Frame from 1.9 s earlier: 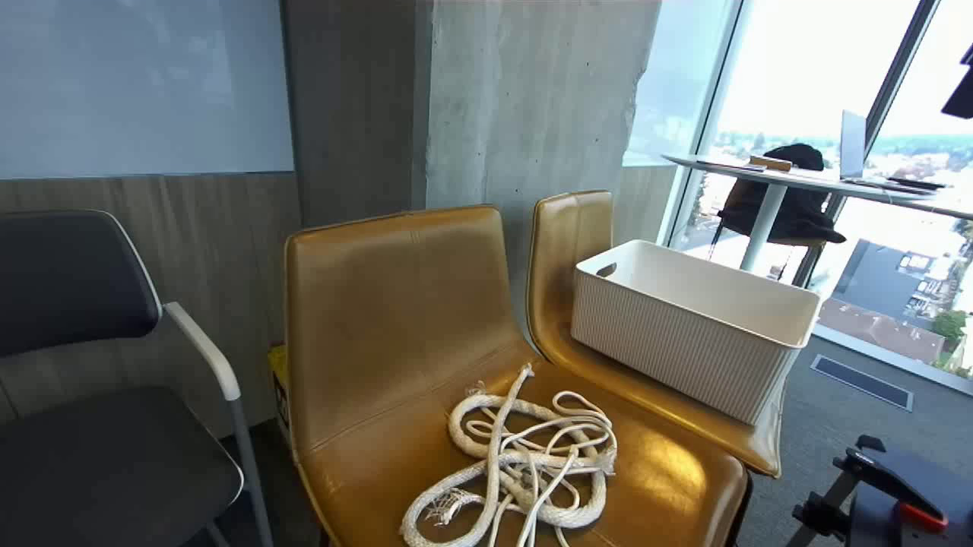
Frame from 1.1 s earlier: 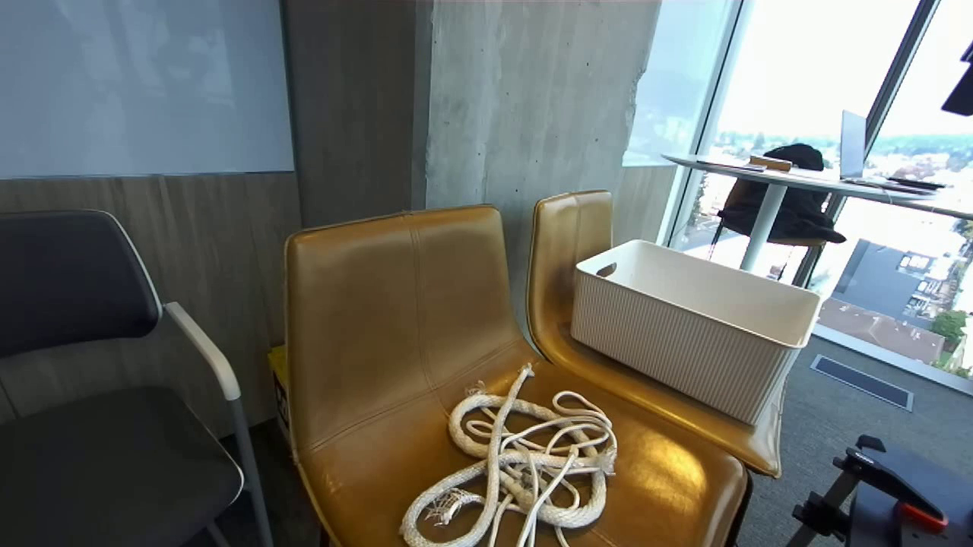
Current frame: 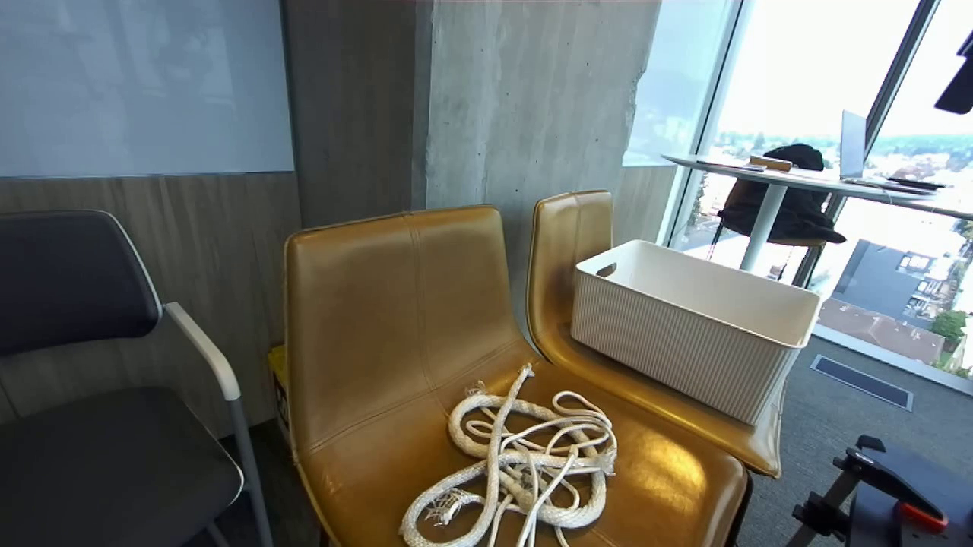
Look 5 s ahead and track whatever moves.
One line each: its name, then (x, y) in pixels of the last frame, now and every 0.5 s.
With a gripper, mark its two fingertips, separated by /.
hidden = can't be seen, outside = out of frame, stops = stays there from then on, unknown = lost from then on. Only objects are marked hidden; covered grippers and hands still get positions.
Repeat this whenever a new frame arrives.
thick white braided rope: (505, 463) (505, 463) (505, 463) (505, 463) (505, 463) (505, 463) (506, 466) (509, 468) (511, 466) (515, 396) (517, 243)
long thin white cord: (555, 454) (555, 454) (555, 454) (555, 454) (555, 454) (555, 454) (556, 459) (558, 460) (564, 454) (555, 368) (573, 231)
short frayed white rope: (505, 492) (505, 492) (505, 492) (505, 492) (505, 492) (505, 492) (505, 492) (505, 492) (505, 489) (503, 486) (480, 479)
gripper: (952, 110)/outside (837, 69)/(891, 69) (616, 148)/(618, 179) (550, 272)/(563, 321) (506, 353)/(536, 411) (478, 387)/(508, 440) (479, 423)/(512, 473) (498, 443)/(516, 469) (520, 441)/(525, 450) (522, 319)/(525, 326) (561, 147)/(563, 152)

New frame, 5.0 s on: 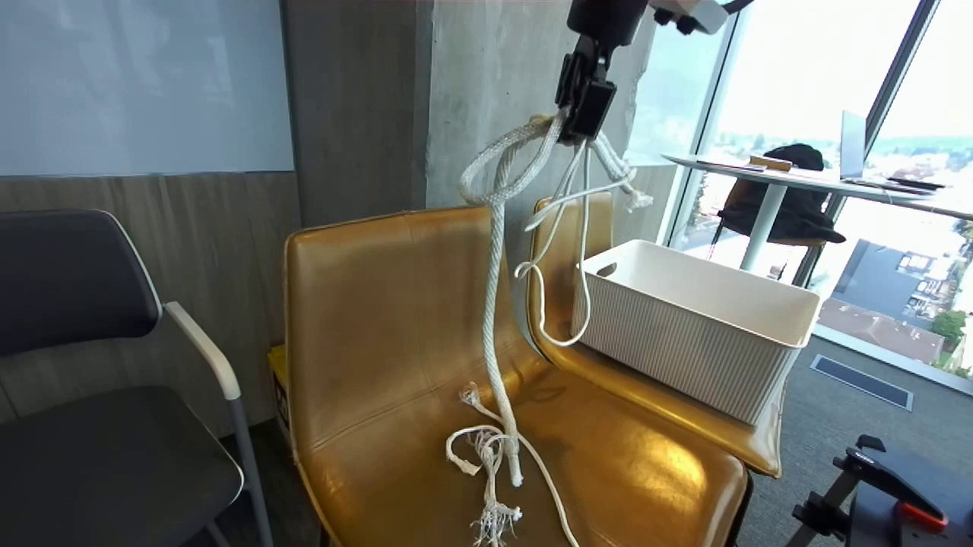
thick white braided rope: (517, 243) (593, 148) (649, 92) (674, 94) (700, 96) (715, 109) (702, 121) hidden hidden hidden hidden
long thin white cord: (573, 231) (648, 126) (702, 72) (725, 91) (748, 111) (757, 122) (753, 140) hidden hidden hidden hidden
gripper: (561, 147)/(563, 152) outside outside outside (770, 10)/(772, 11) (760, 34)/(761, 34) (749, 54)/(750, 54) (745, 63)/(750, 64) (736, 58)/(746, 59) (683, 80)/(696, 81) (614, 145)/(626, 155)

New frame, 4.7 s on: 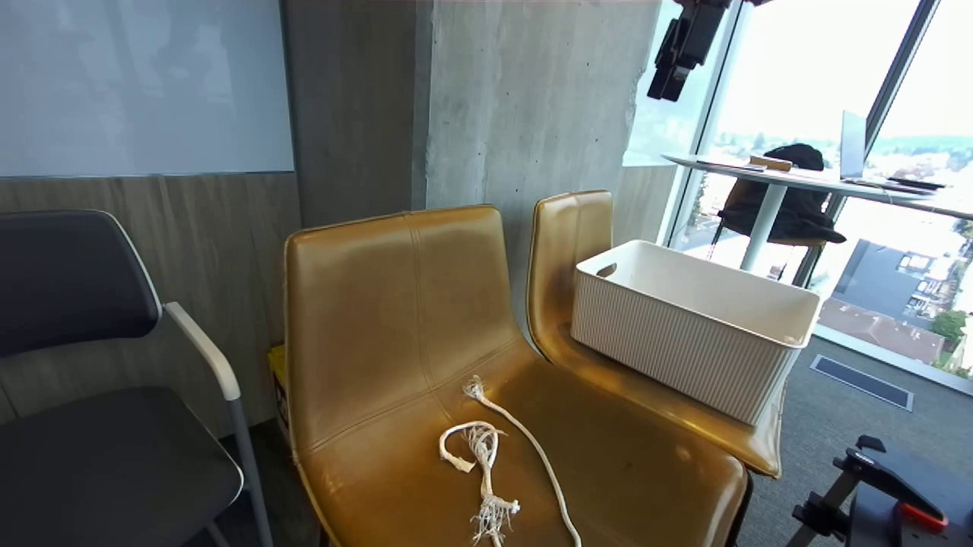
gripper: (656, 98)/(669, 101) (602, 174)/(613, 190) (581, 313)/(597, 358) (551, 385)/(567, 453) (517, 424)/(526, 493) (484, 454)/(486, 523) (483, 462)/(485, 533) (502, 439)/(503, 504) (500, 461)/(502, 534) (499, 462)/(500, 534) (498, 481)/outside

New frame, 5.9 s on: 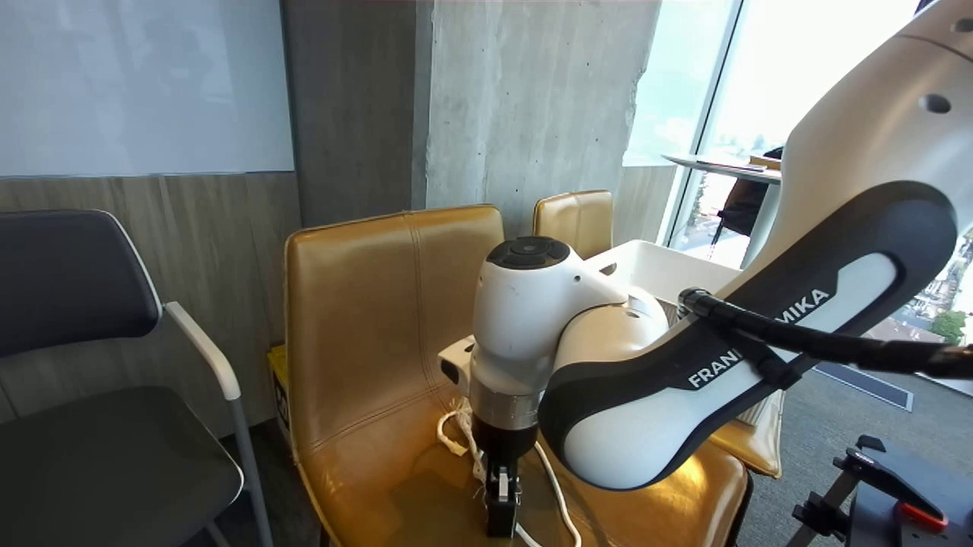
short frayed white rope: (474, 457) (467, 441) (473, 387) (521, 287) (607, 178) (683, 207) hidden hidden hidden hidden hidden
gripper: (496, 490)/(497, 502) (481, 479)/(481, 479) (492, 365)/(492, 365) (548, 216)/(548, 216) (638, 108)/(638, 108) (710, 165)/(710, 165) (746, 213)/(745, 222) (686, 200)/(689, 222) (597, 274)/(609, 311) (558, 404)/(583, 473) (562, 506)/outside

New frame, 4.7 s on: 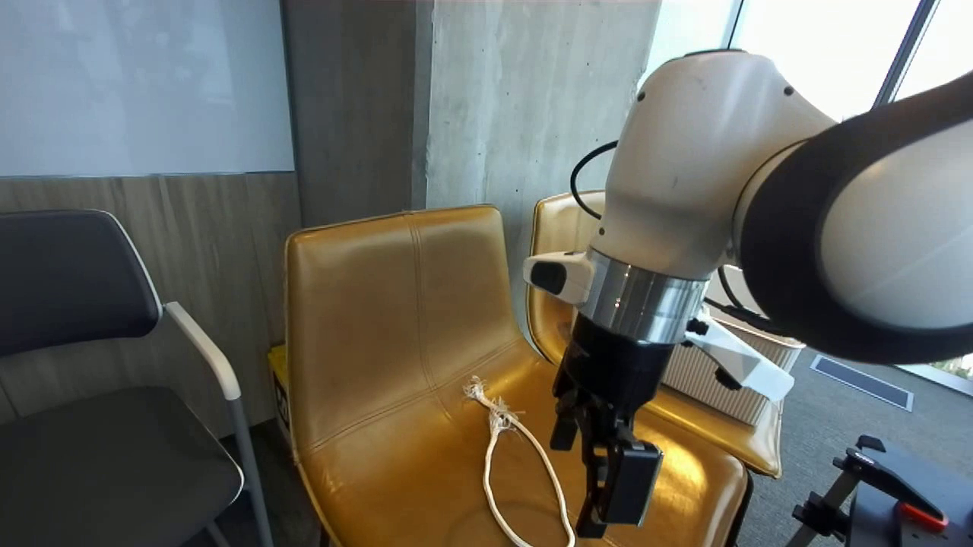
gripper: (561, 447)/(588, 525) (556, 518)/outside (542, 541)/outside (542, 545)/outside (541, 541)/(541, 541) (553, 374)/(553, 374) (592, 242)/(594, 247) (572, 300)/(586, 328) (556, 391)/(592, 453) (543, 455)/(579, 522) (527, 506)/outside

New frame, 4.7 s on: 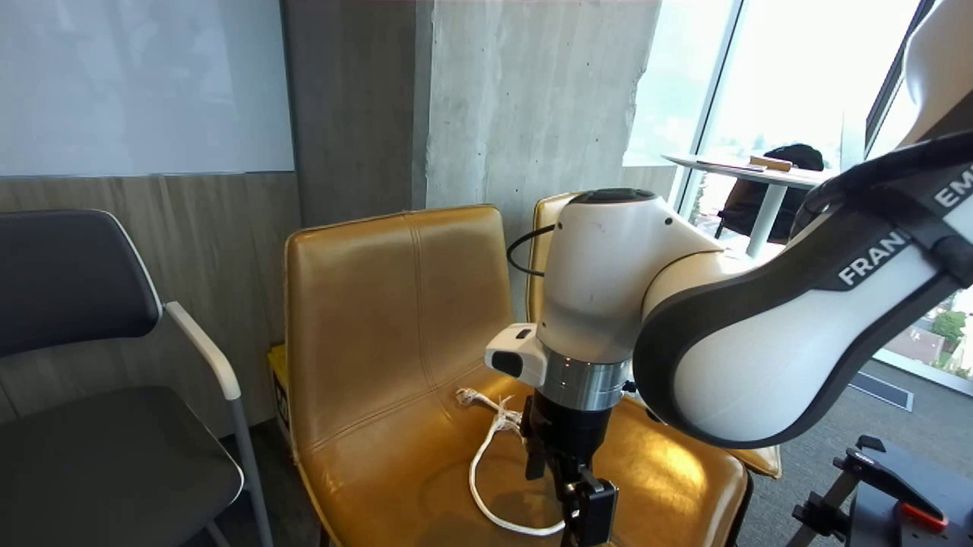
medium frayed white rope: (517, 462) (517, 462) (516, 459) (512, 442) (518, 391) (576, 288) (645, 189) (695, 172) (702, 237) hidden hidden
gripper: (536, 477)/(570, 544) (524, 512)/outside (525, 528)/outside (525, 533)/(525, 533) (532, 395)/(532, 395) (585, 232)/(585, 232) (667, 124)/(667, 124) (709, 122)/(709, 122) (716, 188)/(717, 189) (695, 210)/(699, 224) (683, 222)/(689, 245)

